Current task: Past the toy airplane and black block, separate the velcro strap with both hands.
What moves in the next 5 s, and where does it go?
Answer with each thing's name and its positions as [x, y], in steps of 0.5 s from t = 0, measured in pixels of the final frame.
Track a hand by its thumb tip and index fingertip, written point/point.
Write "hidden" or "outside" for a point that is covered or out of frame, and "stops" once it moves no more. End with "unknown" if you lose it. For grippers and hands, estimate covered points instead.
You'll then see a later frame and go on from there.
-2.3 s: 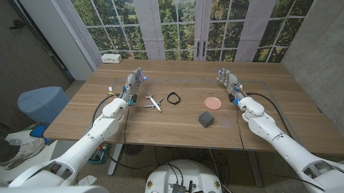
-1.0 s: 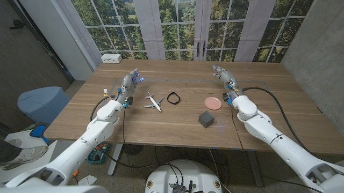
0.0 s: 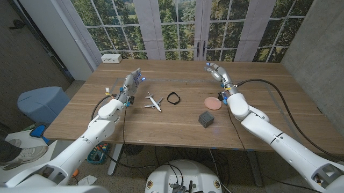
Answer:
right robot hand: [205, 68]/[207, 64] [200, 68]/[203, 64] [196, 69]/[199, 64] [193, 71]/[195, 65] [190, 73]/[192, 65] [187, 74]/[188, 66] [185, 77]/[186, 69] [183, 79]/[183, 71] [181, 82]/[181, 74] [179, 84]/[179, 77] [177, 87]/[177, 79]

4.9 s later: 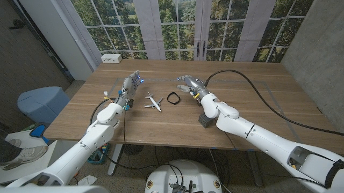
black velcro strap: [174, 98] [174, 98] [174, 98] [174, 98] [174, 98] [174, 98] [175, 98] [178, 97] [180, 97] [180, 97] [182, 95]
right robot hand: [177, 86]/[177, 79] [176, 88]/[176, 81] [175, 91]/[175, 83] [176, 93]/[176, 85] [177, 94]/[177, 87] [177, 96]/[176, 90] [178, 96]/[177, 91] [179, 95]/[177, 92] [179, 95]/[178, 93] [179, 94]/[178, 92] [180, 91]/[179, 89]

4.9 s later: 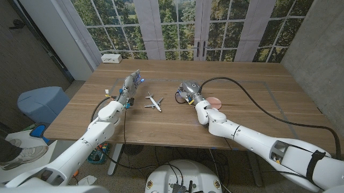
black velcro strap: [182, 97] [183, 89] [186, 82] [187, 78] [187, 77] [185, 77] [183, 77] [180, 77] [178, 76] [175, 76] [172, 76]
left robot hand: [144, 80]/[140, 70] [144, 80]/[141, 70] [145, 81]/[145, 72] [149, 81]/[150, 73] [152, 80]/[155, 73] [155, 79]/[159, 73] [158, 78]/[162, 73] [161, 78]/[163, 74] [165, 79]/[165, 75] [168, 79]/[167, 76] [170, 79]/[169, 76]
right robot hand: [180, 93]/[178, 91] [181, 84]/[180, 82] [184, 76]/[183, 74] [187, 73]/[185, 70] [187, 72]/[185, 69] [186, 71]/[184, 69] [183, 72]/[182, 69] [180, 71]/[179, 69] [178, 71]/[176, 68] [175, 71]/[173, 68] [173, 70]/[171, 67]

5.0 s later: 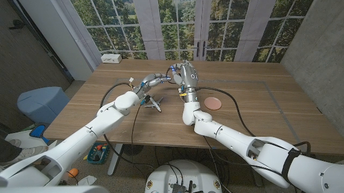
black velcro strap: [173, 76] [172, 76] [171, 75] [169, 75] [168, 75] [167, 76] [168, 75] [167, 74] [165, 74] [164, 73] [160, 76]
left robot hand: [170, 79]/[169, 76] [167, 80]/[169, 79] [165, 80]/[167, 79] [163, 80]/[165, 78] [162, 80]/[165, 77] [163, 79]/[166, 76] [163, 80]/[165, 76] [162, 79]/[164, 76] [159, 80]/[160, 76] [158, 80]/[159, 77] [156, 79]/[157, 76]
right robot hand: [173, 70]/[171, 67] [173, 70]/[171, 67] [174, 70]/[172, 68] [174, 71]/[172, 68] [174, 72]/[171, 70] [171, 74]/[172, 68] [175, 72]/[174, 70] [178, 71]/[176, 68] [183, 68]/[181, 66] [185, 68]/[183, 65] [188, 67]/[187, 64]

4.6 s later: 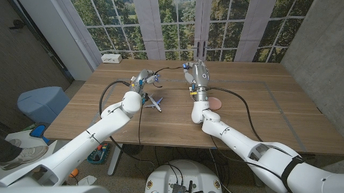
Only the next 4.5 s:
black velcro strap: [164, 73] [158, 77] [152, 80] [148, 82] [146, 83] [150, 88] stops
left robot hand: [159, 80]/[159, 77] [155, 79]/[156, 76] [152, 78]/[152, 75] [149, 77]/[148, 75] [147, 76]/[145, 74] [149, 73]/[143, 70] [151, 69]/[142, 65] [148, 67]/[143, 62] [145, 69]/[143, 60] [145, 69]/[142, 60]
right robot hand: [185, 68]/[183, 65] [189, 67]/[189, 64] [194, 65]/[194, 62] [197, 64]/[198, 61] [198, 65]/[199, 62] [199, 65]/[200, 62] [200, 65]/[200, 62] [202, 67]/[200, 63] [202, 69]/[199, 63] [202, 71]/[202, 64]

